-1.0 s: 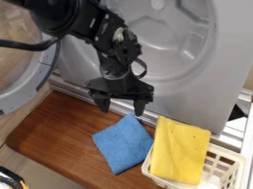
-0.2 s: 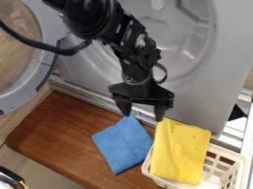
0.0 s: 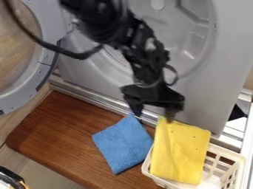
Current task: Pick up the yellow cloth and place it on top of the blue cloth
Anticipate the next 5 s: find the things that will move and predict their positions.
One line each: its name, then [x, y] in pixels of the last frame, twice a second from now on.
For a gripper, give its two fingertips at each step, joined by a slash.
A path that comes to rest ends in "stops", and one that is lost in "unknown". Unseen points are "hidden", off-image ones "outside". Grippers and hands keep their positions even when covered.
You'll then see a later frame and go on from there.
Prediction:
yellow cloth: [180, 151] [180, 151] [181, 153] [182, 152] [189, 146] [183, 122] [150, 127] [123, 133] [119, 141] [114, 147] [110, 152]
black gripper: [138, 116]/[170, 122] [154, 127]/[184, 136] [162, 133]/[177, 139] [169, 134]/[176, 136] [179, 125]/[186, 127] [172, 102]/[179, 105] [139, 111]/[147, 112] [112, 119]/[119, 119] [102, 124]/[110, 125] [94, 130]/[109, 130] [90, 132]/[116, 131]

